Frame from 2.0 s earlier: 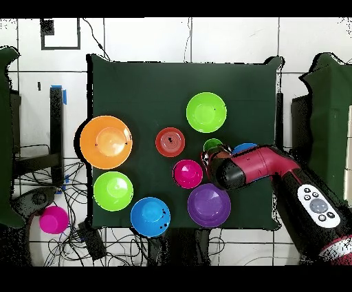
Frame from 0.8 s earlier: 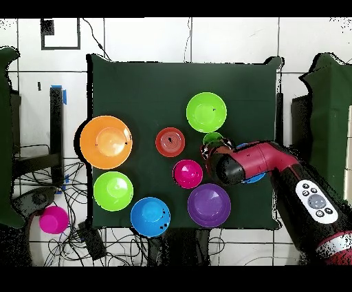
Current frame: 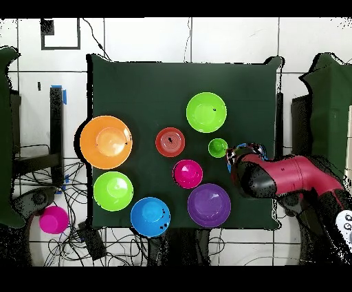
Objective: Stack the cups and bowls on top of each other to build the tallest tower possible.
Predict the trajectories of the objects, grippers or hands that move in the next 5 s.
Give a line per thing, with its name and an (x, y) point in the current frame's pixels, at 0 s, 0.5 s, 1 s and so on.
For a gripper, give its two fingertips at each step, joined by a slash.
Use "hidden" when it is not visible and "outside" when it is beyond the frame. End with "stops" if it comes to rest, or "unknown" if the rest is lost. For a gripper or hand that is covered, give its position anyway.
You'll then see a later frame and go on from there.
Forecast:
gripper: (234, 144)/(246, 142) (238, 150)/(249, 148) (230, 155)/(241, 152) (224, 157)/(234, 155) (221, 157)/(232, 154) (222, 154)/(233, 152) (219, 151)/(229, 149) (219, 148)/(229, 146) (220, 146)/(230, 144) stops

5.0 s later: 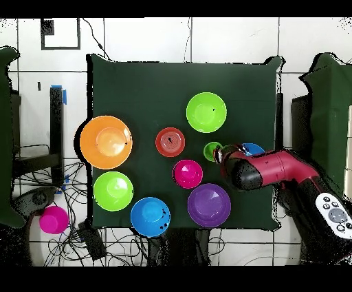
gripper: (220, 146)/(230, 144) (230, 151)/(241, 148) (235, 159)/(246, 156) (230, 160)/(241, 157) (225, 162)/(236, 159) (221, 163)/(231, 160) (217, 162)/(228, 159) (214, 159)/(224, 156) (215, 155)/(226, 152) (218, 151)/(228, 149) (217, 151)/(227, 149)

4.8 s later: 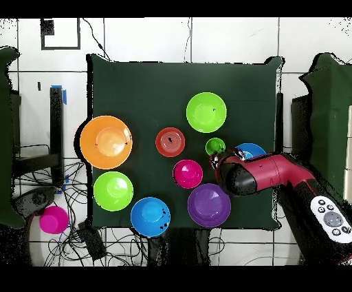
small green cup: (216, 147) (215, 147) (215, 143) (211, 148) (211, 148) (210, 143) (211, 144) (210, 151) (210, 158) (213, 161) (235, 150)
gripper: (218, 151)/(228, 149) (214, 150)/(224, 147) (215, 143)/(225, 140) (212, 146)/(222, 143) (216, 145)/(223, 143) (220, 139)/(220, 139) (220, 140)/(220, 140) (218, 149)/(218, 149) (217, 157)/(217, 157) (226, 158)/(226, 158) (249, 147)/(249, 147)

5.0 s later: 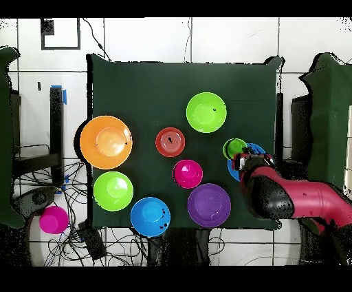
small green cup: (235, 150) (238, 161) (226, 174) (220, 176) (212, 176) (208, 176) (204, 176) (199, 177) (197, 182) (194, 187) (191, 190)
gripper: (248, 148)/(248, 148) (253, 159)/(253, 159) (240, 172)/(240, 172) (234, 174)/(234, 174) (225, 174)/(225, 174) (221, 173)/(221, 173) (218, 173)/(218, 173) (212, 174)/(212, 174) (210, 181)/(210, 181) (207, 184)/(207, 184) (205, 188)/(205, 188)

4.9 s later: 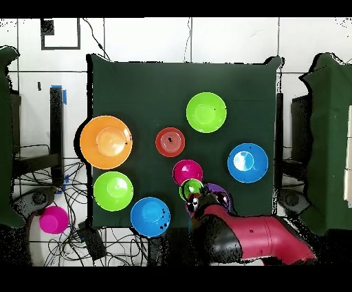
small green cup: (191, 190) (188, 191) (188, 195) (191, 198) (192, 200) (190, 202) (186, 203) (184, 203) (183, 204) (180, 204) (180, 205)
gripper: (205, 188)/(205, 188) (201, 188)/(201, 188) (200, 192)/(200, 192) (203, 195)/(203, 195) (205, 199)/(205, 199) (202, 199)/(202, 199) (197, 200)/(197, 200) (196, 200)/(196, 200) (195, 201)/(195, 201) (190, 201)/(190, 201) (190, 203)/(190, 203)

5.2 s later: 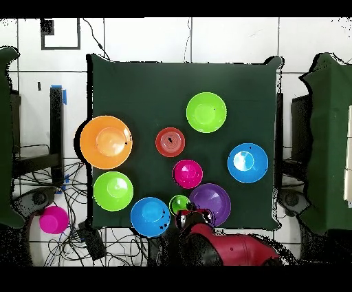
small green cup: (180, 206) (182, 206) (186, 212) (182, 217) (178, 216) (176, 214) (180, 211) (184, 203) (186, 198) (183, 198) (178, 198)
gripper: (191, 203)/(191, 203) (193, 203)/(193, 203) (198, 211)/(198, 211) (194, 217)/(194, 217) (188, 214)/(188, 214) (186, 214)/(186, 214) (192, 209)/(192, 209) (197, 201)/(197, 201) (198, 196)/(198, 196) (195, 196)/(195, 196) (189, 196)/(189, 196)

